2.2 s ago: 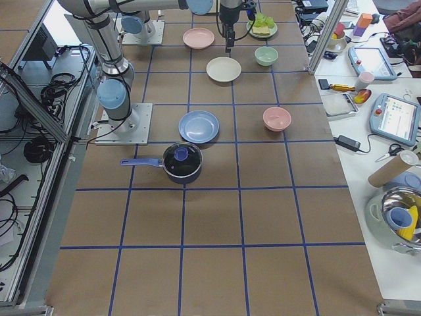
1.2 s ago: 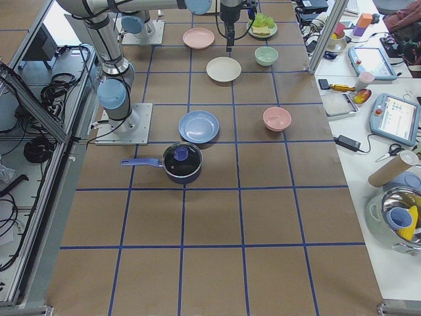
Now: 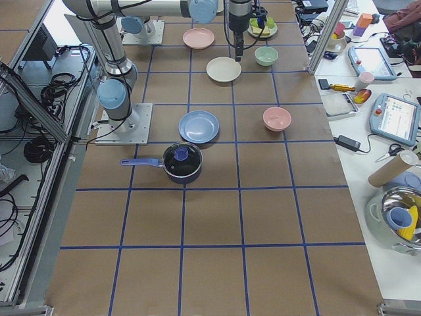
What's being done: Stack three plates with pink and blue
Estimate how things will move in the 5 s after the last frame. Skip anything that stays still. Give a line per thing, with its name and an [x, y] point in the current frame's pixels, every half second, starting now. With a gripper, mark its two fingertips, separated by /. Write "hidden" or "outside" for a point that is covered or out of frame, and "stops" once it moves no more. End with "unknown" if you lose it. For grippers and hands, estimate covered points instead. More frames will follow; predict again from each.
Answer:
pink plate: [199, 38] [199, 38] [199, 38] [199, 38] [199, 38] [199, 37] [207, 38] [218, 39] [219, 49] [219, 60] hidden
blue plate: [199, 126] [199, 126] [199, 126] [199, 126] [199, 126] [199, 126] [199, 126] [200, 125] [208, 123] [217, 120] [225, 113]
right gripper: [237, 61]/[239, 61] [231, 95]/[234, 93] [224, 119]/[226, 117] [215, 137]/[216, 134] [210, 145]/[211, 141] [206, 144]/[206, 141] [205, 144]/[205, 141] [205, 143]/[205, 141] [212, 141]/[213, 139] [221, 138]/[221, 136] [227, 130]/[227, 128]
left gripper: outside [212, 13]/[214, 11] [208, 25]/[209, 22] [200, 44]/[201, 40] [198, 49]/[198, 46] [200, 46]/[200, 43] [210, 46]/[210, 44] [223, 47]/[223, 45] [225, 57]/[226, 55] [225, 69]/[226, 67] [228, 67]/[229, 65]

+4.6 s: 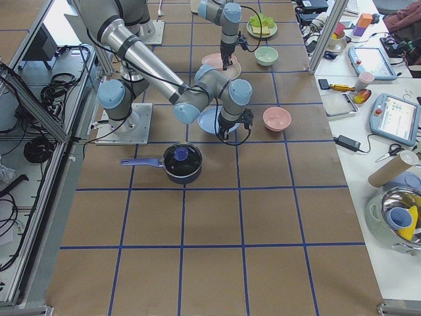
pink plate: [219, 61] hidden hidden hidden [224, 69] stops
blue plate: [218, 120] [226, 112] [233, 104] [233, 90] [233, 75] [231, 68] [229, 66] [226, 67] stops
right gripper: [222, 138]/[222, 136] [227, 129]/[228, 127] [233, 120]/[234, 118] [232, 103]/[232, 101] [228, 85]/[229, 83] [225, 77]/[226, 75] [223, 75]/[223, 73] [223, 76]/[224, 74] [226, 75]/[227, 73] [231, 66]/[232, 64] [236, 57]/[238, 55]
left gripper: [225, 70]/[226, 68] [228, 67]/[229, 65] [232, 64]/[232, 62] outside outside outside outside outside outside outside outside

